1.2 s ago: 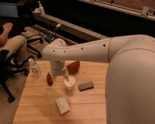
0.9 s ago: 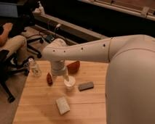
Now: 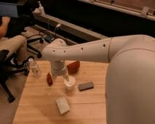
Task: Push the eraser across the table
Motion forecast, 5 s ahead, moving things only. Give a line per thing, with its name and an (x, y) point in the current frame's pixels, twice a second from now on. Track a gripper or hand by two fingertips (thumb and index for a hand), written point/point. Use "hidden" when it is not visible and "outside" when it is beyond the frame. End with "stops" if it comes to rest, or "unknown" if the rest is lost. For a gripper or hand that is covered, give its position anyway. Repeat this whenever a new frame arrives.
human hand: (2, 20)/(5, 17) (2, 23)/(6, 19) (3, 25)/(7, 22) (3, 26)/(7, 23) (3, 26)/(7, 23) (3, 26)/(7, 23) (3, 26)/(7, 23) (3, 26)/(7, 23) (3, 26)/(7, 23) (3, 26)/(7, 22) (2, 25)/(7, 21)
robot's right gripper: (55, 82)/(70, 80) (55, 82)/(70, 80) (55, 82)/(70, 80) (55, 82)/(70, 80) (55, 82)/(70, 80) (61, 82)/(76, 81) (72, 83)/(87, 85) (79, 84)/(93, 88) (82, 87)/(88, 89) (84, 88)/(85, 88) (83, 88)/(84, 88)

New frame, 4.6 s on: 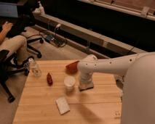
gray eraser: (86, 86) (86, 86) (86, 86) (86, 86) (87, 86) (95, 83) (97, 82) (97, 82) (97, 82) (97, 82) (98, 82)
human hand: (3, 26)/(7, 22) (2, 25)/(7, 21) (2, 24)/(6, 20) (1, 23)/(6, 20) (1, 22)/(6, 19) (1, 23)/(6, 20) (1, 22)/(6, 19) (1, 23)/(6, 20) (4, 23)/(9, 20) (4, 23)/(9, 19) (2, 23)/(6, 20)
robot's right gripper: (84, 88)/(85, 88) (83, 88)/(84, 88) (82, 89)/(83, 89) (82, 89)/(83, 90) (84, 88)/(85, 88) (92, 86)/(93, 86) (96, 84)/(97, 84) (90, 87)/(91, 88) (92, 89)/(93, 89) (93, 88)/(94, 88) (94, 86)/(95, 87)

